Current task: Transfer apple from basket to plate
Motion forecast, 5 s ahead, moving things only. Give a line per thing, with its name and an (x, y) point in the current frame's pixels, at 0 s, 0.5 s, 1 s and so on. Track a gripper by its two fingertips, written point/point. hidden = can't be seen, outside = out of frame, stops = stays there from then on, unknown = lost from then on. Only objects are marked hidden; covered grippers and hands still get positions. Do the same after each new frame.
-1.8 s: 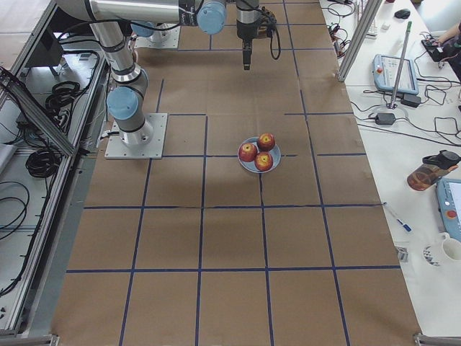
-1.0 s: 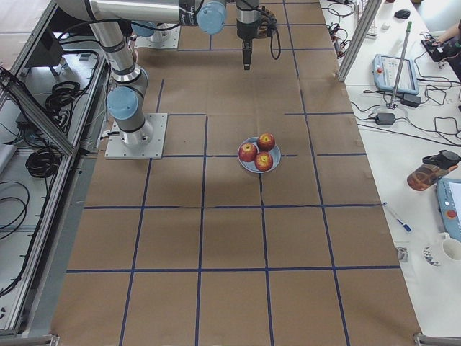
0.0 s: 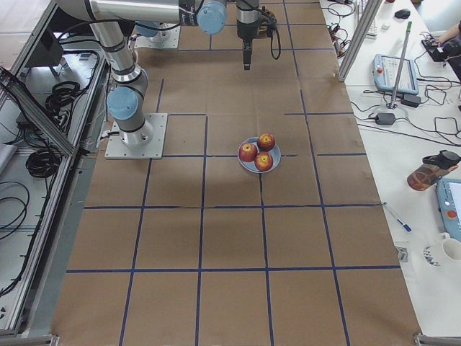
red-yellow apple: hidden hidden hidden hidden hidden hidden hidden hidden (256, 60) (255, 68) (255, 73)
robot's left gripper: outside outside outside/(257, 8) (260, 11)/(256, 19) (260, 18)/(256, 26) (259, 23)/(257, 29) (263, 14)/(261, 19) (260, 33)/(261, 40) (256, 64)/(258, 71) (256, 71)/(257, 79) (256, 73)/(257, 80)

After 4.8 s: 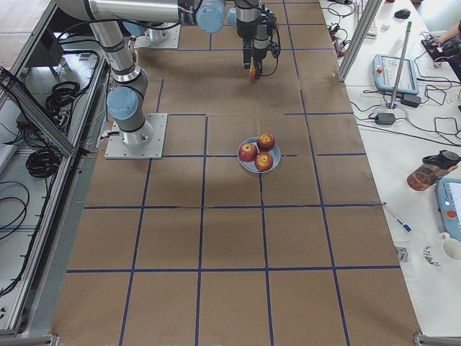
robot's left gripper: (256, 72)/(257, 79) (256, 73)/(257, 81) (257, 66)/(259, 77) (258, 27)/(258, 37) outside outside outside outside stops
robot's right gripper: (248, 54)/(248, 68) (248, 54)/(247, 68) (248, 54)/(247, 68) (247, 51)/(246, 66) (248, 50)/(246, 65) (254, 47)/(252, 61) (261, 42)/(260, 55) (259, 52)/(258, 64) (257, 64)/(256, 76) (257, 71)/(256, 83) (259, 72)/(259, 80)

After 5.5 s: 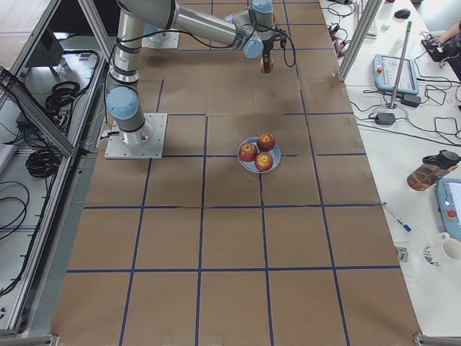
red-yellow apple: (267, 65) (267, 91) (267, 117) (266, 132) (263, 137) (261, 142) stops
robot's right gripper: (268, 66)/(268, 74) (275, 83)/(276, 92) (272, 118)/(275, 129) (265, 135)/(269, 145) (260, 140)/(263, 150) (260, 141)/(263, 152) (267, 135)/(272, 151) (273, 116)/(279, 133) (259, 79)/(263, 95) (249, 55)/(252, 69) (246, 50)/(248, 64)

